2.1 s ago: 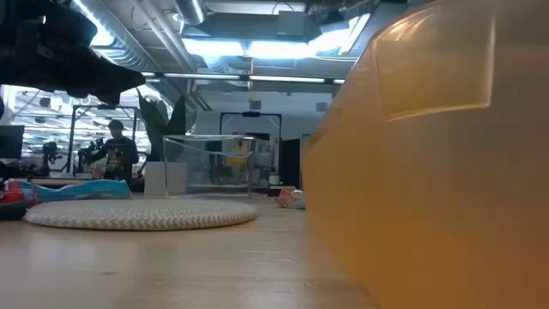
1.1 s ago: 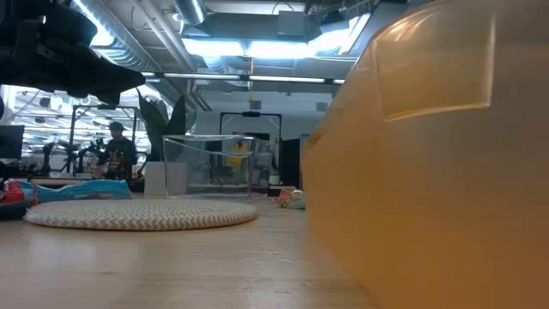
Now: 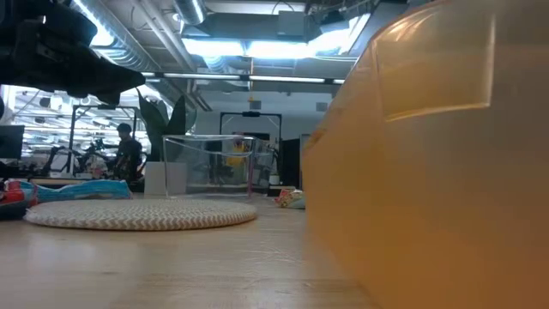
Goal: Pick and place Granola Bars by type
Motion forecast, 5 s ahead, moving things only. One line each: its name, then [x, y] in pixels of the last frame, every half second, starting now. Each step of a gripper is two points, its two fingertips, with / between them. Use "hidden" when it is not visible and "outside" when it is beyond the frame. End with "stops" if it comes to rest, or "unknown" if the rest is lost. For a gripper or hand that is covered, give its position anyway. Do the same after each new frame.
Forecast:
robot's left gripper: [145, 81]/[143, 79] [145, 81]/[143, 79] [145, 81]/[143, 79] [149, 61]/[147, 58] [149, 28]/[148, 24] outside [148, 2]/outside [103, 96]/[104, 94] [94, 144]/[102, 137] [92, 171]/[102, 171] [89, 199]/[96, 205]
robot's right gripper: [473, 56]/[444, 79] [473, 56]/[444, 79] [473, 58]/[443, 77] [474, 52]/[443, 71] outside/[452, 16] outside/[453, 3] outside outside stops

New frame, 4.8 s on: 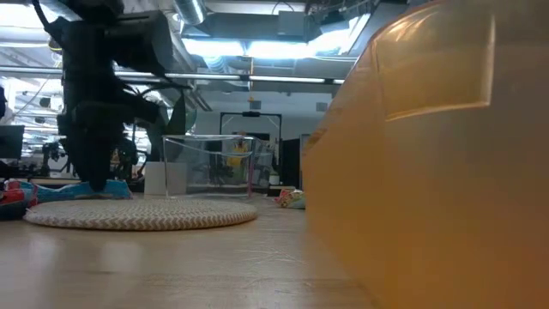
blue granola bar: [70, 191] [70, 191] [54, 170] [60, 129] [99, 59] [141, 9] [194, 42] [228, 84] [239, 122] [235, 131] [226, 153]
robot's left gripper: [94, 188]/[102, 192] [87, 203]/[93, 206] [73, 199]/[75, 200] [89, 126]/[92, 124] outside outside [244, 23]/[245, 20] [241, 92]/[243, 90] [260, 120]/[262, 118] [251, 128]/[253, 126] [230, 150]/[232, 149]

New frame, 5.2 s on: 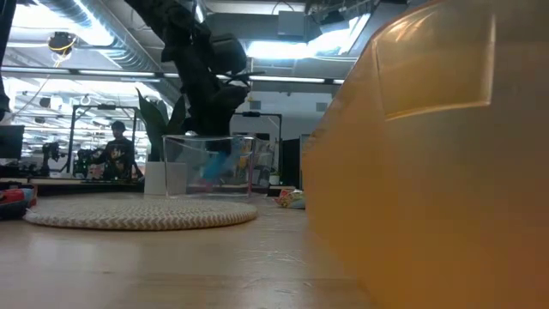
blue granola bar: [220, 166] [238, 189] stops
blue granola bar: [9, 210] [9, 210] [9, 210] [9, 210] [9, 210] [9, 210] [9, 210] [8, 207] [8, 194] hidden hidden
robot's left gripper: [226, 154]/[229, 152] [228, 148]/[235, 143] [231, 82]/[236, 71] [175, 45]/[184, 27] [28, 14]/outside outside outside outside outside outside outside

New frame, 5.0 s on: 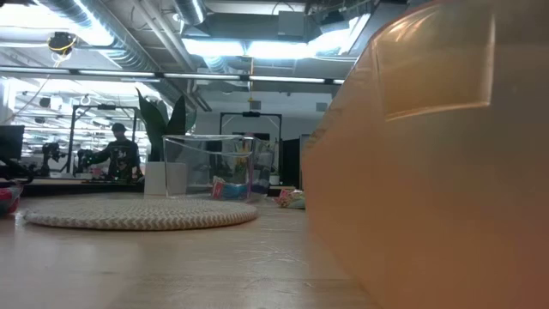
blue granola bar: hidden [73, 13] [139, 5] [200, 17] [219, 61] [238, 104] [227, 132] [216, 161] [206, 189] stops
robot's left gripper: outside [86, 13]/[87, 11] [156, 2]/[156, 1] [209, 16]/[210, 14] [240, 47]/[241, 46] [239, 105]/[240, 104] [235, 152]/[237, 151] [234, 145]/[239, 143] [237, 74]/[242, 68] [163, 16]/[166, 3] [41, 73]/[45, 64]

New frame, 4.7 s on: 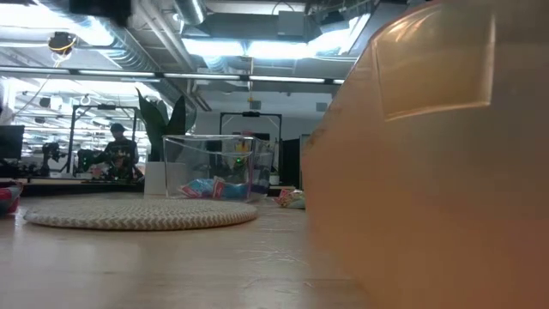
blue granola bar: [7, 199] [7, 199] [7, 199] [7, 199] [6, 199] [5, 191] [48, 100] hidden hidden [239, 78] [230, 127]
robot's left gripper: [128, 32]/[130, 21] outside outside outside outside outside [29, 135]/[41, 126] [242, 3]/outside [260, 32]/[265, 26] [244, 73]/[248, 71] [229, 135]/[232, 135]

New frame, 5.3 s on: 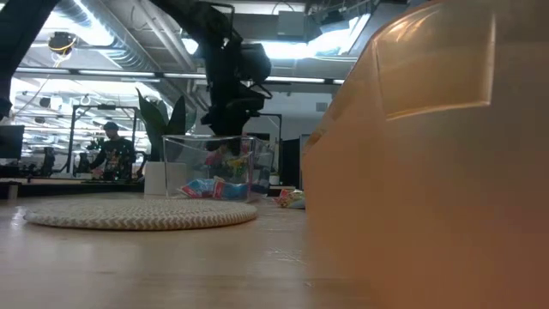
blue granola bar: [226, 158] [231, 174] [235, 187] stops
robot's left gripper: [234, 154]/[237, 154] [238, 154]/[241, 154] [241, 141]/[247, 139] [261, 77]/[266, 70] [278, 26]/[283, 12] [290, 37]/[294, 24] [284, 117]/[285, 113] [285, 152]/[282, 153] [281, 179]/[277, 183] [293, 182]/[289, 187] [292, 196]/[286, 202]

